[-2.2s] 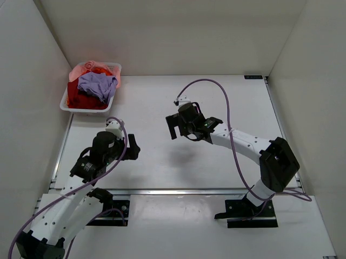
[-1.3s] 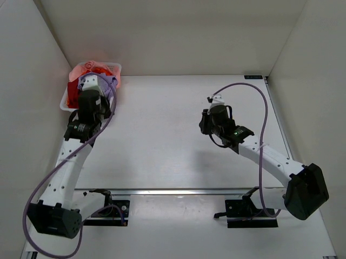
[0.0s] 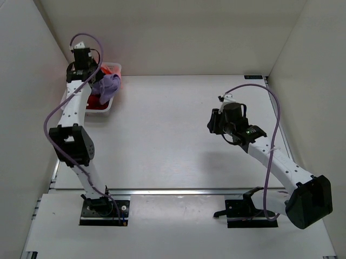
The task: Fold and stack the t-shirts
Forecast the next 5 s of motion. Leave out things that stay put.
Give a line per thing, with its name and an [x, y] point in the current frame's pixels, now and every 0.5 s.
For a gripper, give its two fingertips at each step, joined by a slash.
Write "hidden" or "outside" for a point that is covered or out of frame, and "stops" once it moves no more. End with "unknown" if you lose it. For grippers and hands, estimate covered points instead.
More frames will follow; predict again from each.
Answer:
purple t-shirt: [103, 87] [129, 71] [152, 121] [150, 124] [150, 123] [161, 105] [181, 113] [177, 116] [165, 118] [174, 114] [191, 105]
robot's left gripper: [101, 76]/[101, 76] [136, 44]/[136, 44] [181, 87]/[181, 87] [178, 89]/[178, 89] [175, 92]/[175, 92] [177, 67]/[177, 67] [179, 71]/[179, 71] [174, 61]/[174, 61] [174, 69]/[174, 69] [173, 72]/[173, 72] [179, 71]/[179, 71]
robot's right gripper: [208, 125]/[212, 125] [230, 116]/[237, 117] [193, 123]/[209, 116] [174, 118]/[188, 110] [170, 115]/[172, 115] [207, 73]/[208, 73] [260, 59]/[261, 58] [249, 53]/[251, 52] [155, 130]/[169, 111] [172, 102]/[174, 101] [220, 65]/[222, 64]

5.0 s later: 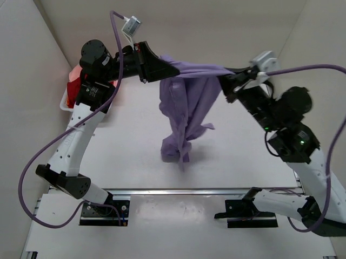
purple t-shirt: [188, 104] [212, 114] [193, 114] [178, 129] [176, 128] [174, 126] [174, 125] [174, 125] [174, 125] [175, 124] [178, 127]
robot's left gripper: [178, 70]/[178, 70] [184, 77]/[184, 77] [173, 62]/[173, 62] [147, 89]/[149, 87] [141, 97]/[149, 92] [129, 100]/[138, 93] [128, 104]/[136, 97] [127, 108]/[136, 101] [127, 108]/[136, 102] [130, 118]/[139, 115] [135, 133]/[146, 130]
robot's right gripper: [216, 67]/[218, 65] [259, 66]/[262, 64] [221, 52]/[223, 51] [218, 80]/[229, 78] [160, 144]/[170, 137] [155, 143]/[164, 139] [152, 147]/[163, 143] [155, 150]/[165, 147] [157, 148]/[159, 147] [179, 144]/[180, 143] [220, 155]/[222, 155]

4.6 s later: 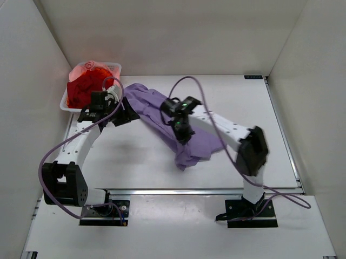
purple t-shirt: [175, 124] [178, 127] [180, 129] [184, 123] [190, 115] [195, 101] [201, 86] [207, 71] [187, 109] [190, 124] [190, 124]
robot's left gripper: [130, 120]/[139, 116] [136, 135]/[147, 132] [133, 146]/[143, 142] [137, 136]/[144, 132] [142, 115]/[142, 115] [123, 70]/[123, 70] [140, 65]/[140, 65] [129, 52]/[129, 52] [135, 126]/[135, 126] [135, 127]/[135, 127] [134, 129]/[134, 129]
robot's right gripper: [183, 143]/[185, 143] [220, 155]/[222, 155] [217, 153]/[218, 153] [216, 153]/[218, 153] [221, 129]/[222, 129] [271, 87]/[273, 87] [255, 70]/[256, 70] [278, 40]/[280, 39] [230, 142]/[232, 141] [240, 118]/[255, 118] [231, 146]/[243, 148]

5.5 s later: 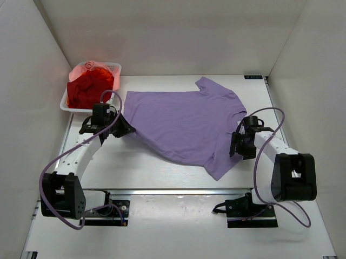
robot's left gripper: [134, 130]/[134, 130] [134, 130]/[134, 130] [135, 130]/[135, 130] [134, 130]/[135, 130] [135, 130]/[135, 130] [135, 131]/[135, 130] [135, 131]/[136, 131] [135, 131]/[136, 130] [137, 131]/[138, 131] [135, 132]/[136, 131] [129, 142]/[129, 142]
robot's right gripper: [232, 155]/[244, 158] [244, 156]/[245, 157] [243, 149]/[244, 150] [234, 161]/[248, 165] [236, 150]/[247, 152] [233, 159]/[242, 159] [233, 149]/[249, 149] [235, 155]/[239, 155] [238, 149]/[239, 149] [244, 156]/[245, 157] [239, 166]/[240, 167]

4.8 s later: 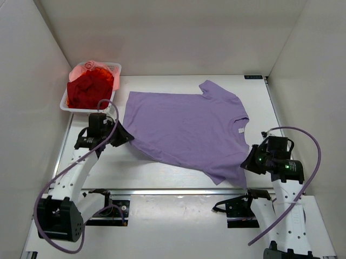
purple t-shirt: [192, 129] [190, 129] [190, 128] [189, 123] [189, 120] stops
robot's left gripper: [133, 138]/[133, 137] [126, 149]/[126, 149] [124, 144]/[124, 144] [124, 132]/[124, 132] [126, 129]/[126, 129] [123, 128]/[125, 127] [123, 127]/[127, 122] [122, 135]/[127, 130] [127, 136]/[127, 136] [125, 125]/[125, 125] [125, 125]/[128, 121]
robot's right gripper: [242, 166]/[243, 166] [239, 161]/[240, 162] [243, 149]/[244, 150] [245, 138]/[246, 138] [244, 129]/[245, 129] [241, 126]/[242, 126] [239, 126]/[240, 126] [238, 125]/[239, 125] stops

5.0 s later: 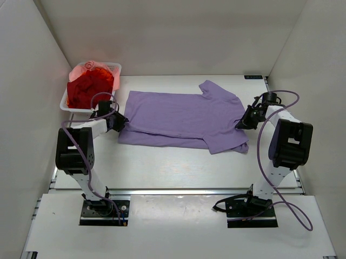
purple t-shirt: [188, 119] [188, 119] [188, 119] [188, 119] [187, 120] [186, 128] [185, 138] stops
robot's left gripper: [124, 125]/[127, 121] [123, 127]/[125, 124] [121, 122]/[125, 117] [131, 129]/[137, 125] [138, 139]/[143, 136] [137, 152]/[142, 150] [126, 164]/[134, 161] [130, 127]/[142, 123] [126, 115]/[137, 110] [125, 112]/[135, 109] [129, 112]/[129, 112]
robot's right gripper: [236, 126]/[237, 127] [236, 126]/[237, 126] [238, 121]/[240, 123] [236, 121]/[243, 123] [225, 135]/[229, 136] [223, 155]/[225, 155] [230, 158]/[232, 159] [223, 122]/[236, 125] [224, 111]/[235, 113] [226, 101]/[239, 104] [219, 103]/[230, 105]

